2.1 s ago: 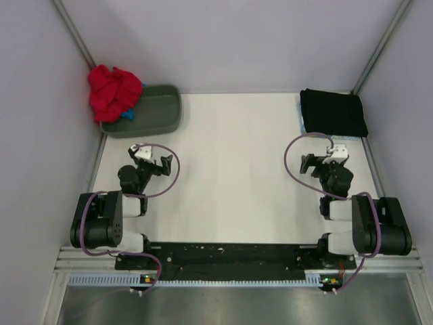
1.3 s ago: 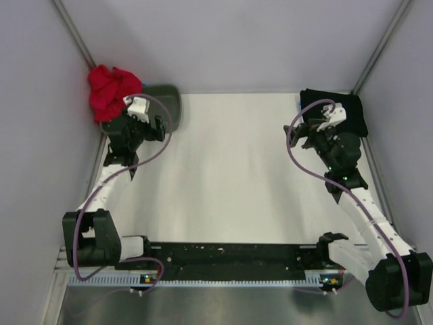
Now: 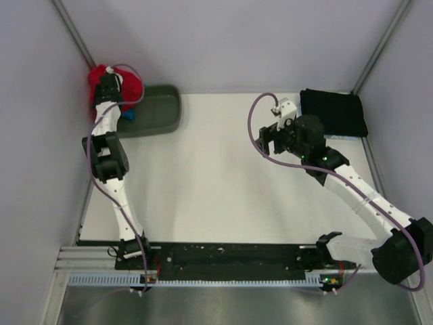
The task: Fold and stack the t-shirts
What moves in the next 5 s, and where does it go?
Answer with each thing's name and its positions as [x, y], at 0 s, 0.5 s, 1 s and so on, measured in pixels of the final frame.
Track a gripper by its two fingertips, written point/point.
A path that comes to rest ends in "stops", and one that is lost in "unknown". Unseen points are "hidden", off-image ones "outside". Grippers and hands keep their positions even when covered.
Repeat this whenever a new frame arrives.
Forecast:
red t-shirt: [113, 92] [113, 92] [115, 91] [122, 96] [138, 109] [178, 141] [219, 159] [221, 155] [212, 180] stops
robot's left gripper: [95, 108]/[106, 110] [108, 104]/[108, 104] [96, 87]/[96, 87] [115, 74]/[115, 74] [87, 31]/[87, 31] [168, 73]/[168, 73] [212, 81]/[212, 81] [201, 121]/[201, 121] [169, 200]/[172, 211] [180, 176]/[187, 185] [184, 179]/[192, 189]
robot's right gripper: [256, 141]/[275, 130] [259, 142]/[278, 132] [259, 143]/[278, 132] [262, 140]/[281, 129] [265, 143]/[284, 131] [261, 147]/[281, 135] [270, 151]/[292, 141] [281, 149]/[302, 142] [268, 166]/[286, 161] [262, 165]/[274, 164] [262, 169]/[262, 169]

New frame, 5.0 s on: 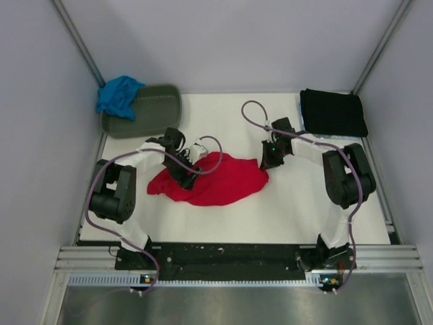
red t-shirt: [212, 180] [226, 151] [245, 103] [226, 178] [229, 177] [227, 178] [227, 178] [227, 178] [227, 176] [226, 163] [245, 137]
robot's left gripper: [184, 179]/[192, 189] [196, 152]/[196, 152] [193, 95]/[193, 95] [181, 184]/[184, 193] [189, 160]/[194, 171] [204, 141]/[209, 154] [213, 139]/[211, 154] [208, 136]/[204, 150] [207, 144]/[204, 151] [204, 136]/[204, 136] [165, 59]/[165, 59]
robot's right gripper: [262, 169]/[262, 169] [277, 121]/[277, 121] [309, 65]/[310, 65] [258, 200]/[259, 200] [251, 219]/[261, 213] [266, 189]/[276, 189] [268, 192]/[268, 192] [276, 190]/[277, 190] [281, 185]/[281, 185] [298, 156]/[298, 156] [330, 97]/[331, 97]

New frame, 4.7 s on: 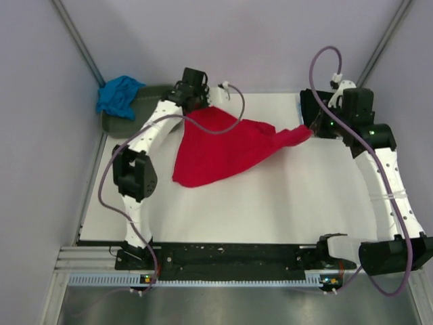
red t-shirt: [225, 145] [262, 130] [256, 133] [241, 120] [267, 96] [263, 127] [241, 173] [239, 180] [240, 183] stops
robot's left gripper: [193, 101]/[193, 101] [144, 58]/[144, 58] [130, 76]/[130, 76] [148, 59]/[148, 59] [150, 32]/[150, 32] [166, 136]/[166, 136] [155, 201]/[155, 201] [149, 222]/[149, 222] [148, 222]/[148, 222] [151, 215]/[151, 215] [152, 215]/[152, 215]
robot's right gripper: [313, 127]/[313, 127] [347, 92]/[348, 92] [358, 90]/[359, 90] [330, 47]/[330, 47] [371, 25]/[372, 25] [311, 159]/[312, 160] [293, 217]/[294, 217] [293, 228]/[296, 230] [302, 204]/[313, 209] [266, 217]/[278, 215] [265, 220]/[266, 220]

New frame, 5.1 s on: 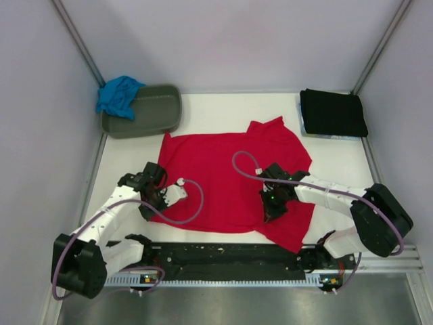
red t-shirt: [240, 183] [237, 185] [235, 186] [235, 186] [235, 187] [235, 190] [235, 191] [235, 191] [235, 191] [235, 190] [235, 185]
robot's left gripper: [151, 217]/[151, 217] [143, 210]/[146, 222] [154, 154]/[158, 157] [154, 155]/[161, 158] [159, 157]/[159, 157] [147, 164]/[154, 169] [201, 114]/[207, 123] [239, 126]/[249, 131] [252, 133]/[258, 134] [255, 126]/[255, 126] [251, 114]/[251, 114]
robot's right gripper: [265, 221]/[265, 221] [259, 247]/[260, 247] [248, 205]/[260, 201] [299, 163]/[314, 167] [312, 166]/[313, 167] [309, 171]/[316, 175] [297, 118]/[303, 120] [278, 123]/[286, 125] [281, 128]/[288, 130] [276, 130]/[277, 130] [280, 119]/[280, 119]

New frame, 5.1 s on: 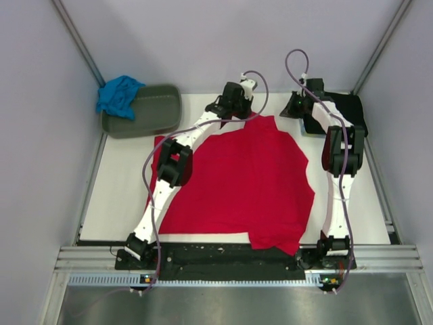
red t-shirt: [235, 183] [234, 183] [233, 182] [233, 182] [233, 182] [232, 182] [232, 182] [233, 179] [234, 172] [233, 168] [233, 167]
robot's left gripper: [250, 113]/[250, 113] [233, 108]/[246, 113] [219, 106]/[231, 119] [165, 204]/[168, 217] [147, 215]/[146, 230] [150, 221]/[150, 230] [152, 225]/[152, 225] [152, 220]/[152, 220] [154, 207]/[154, 207] [152, 197]/[152, 197] [155, 188]/[155, 188]
robot's right gripper: [280, 115]/[280, 116] [282, 121]/[291, 123] [291, 145]/[305, 145] [289, 187]/[301, 176] [297, 242]/[294, 223] [292, 244]/[287, 226] [289, 239]/[288, 235] [298, 220]/[298, 219] [296, 179]/[295, 178] [286, 162]/[286, 161] [287, 154]/[287, 154]

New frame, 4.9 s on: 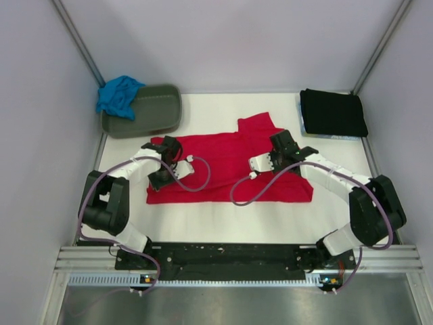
robot's left gripper: [154, 189]/[154, 189] [154, 183]/[155, 185] [140, 156]/[145, 162] [152, 174]/[155, 180] [152, 180]/[155, 188] [150, 192]/[154, 199] [149, 192]/[153, 199] [149, 190]/[153, 197] [153, 192]/[157, 202] [154, 199]/[157, 209] [154, 202]/[154, 202]
robot's right gripper: [287, 154]/[287, 154] [286, 155]/[286, 154] [283, 151]/[283, 151] [281, 153]/[280, 148] [279, 128]/[280, 128] [271, 181]/[272, 181] [263, 177]/[263, 177] [250, 153]/[250, 152] [290, 164]/[310, 165] [303, 189]/[320, 201] [308, 202]/[308, 202]

